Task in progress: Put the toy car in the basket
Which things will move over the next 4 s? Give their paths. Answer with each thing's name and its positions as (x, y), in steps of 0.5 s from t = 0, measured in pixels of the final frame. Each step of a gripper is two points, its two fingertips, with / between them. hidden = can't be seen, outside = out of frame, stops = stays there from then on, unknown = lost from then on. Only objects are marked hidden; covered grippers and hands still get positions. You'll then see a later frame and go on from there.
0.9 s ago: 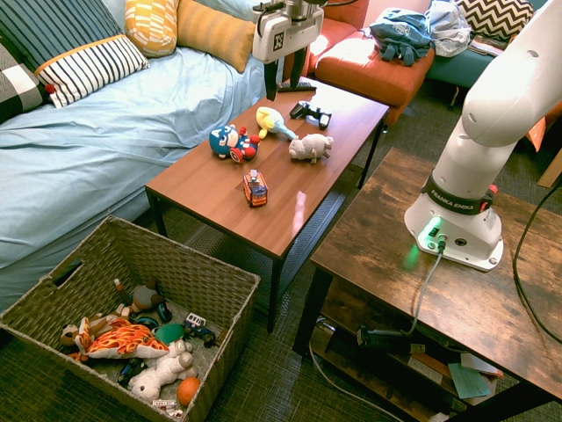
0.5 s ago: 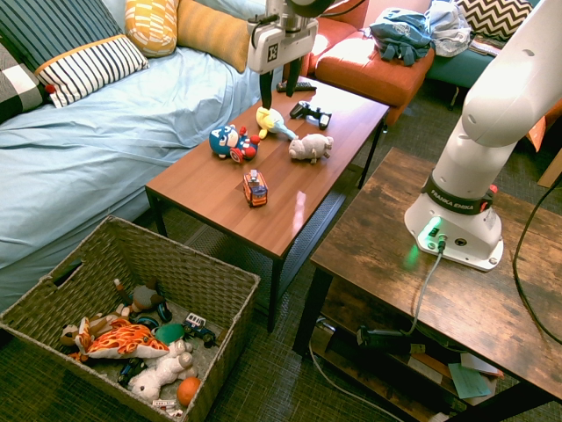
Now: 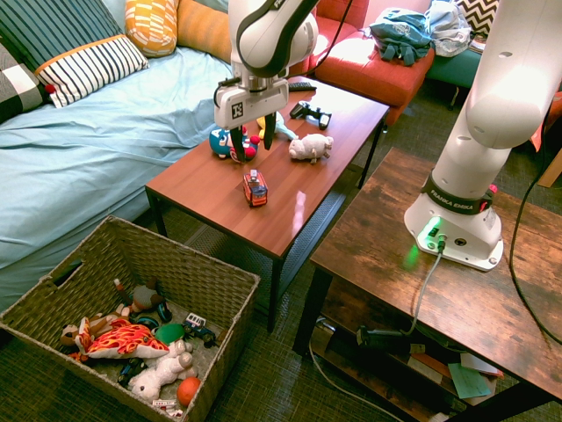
red toy fire truck: (255, 188) (255, 188) (255, 188) (255, 188) (255, 188) (209, 180) (167, 199) (146, 247) (158, 302)
robot gripper: (241, 163)/(267, 149) (240, 182)/(267, 170) (242, 186)/(265, 174) (244, 189)/(263, 177) (247, 192)/(261, 179) (199, 185)/(215, 169) (156, 206)/(173, 188) (127, 242)/(142, 222) (105, 241)/(128, 215)

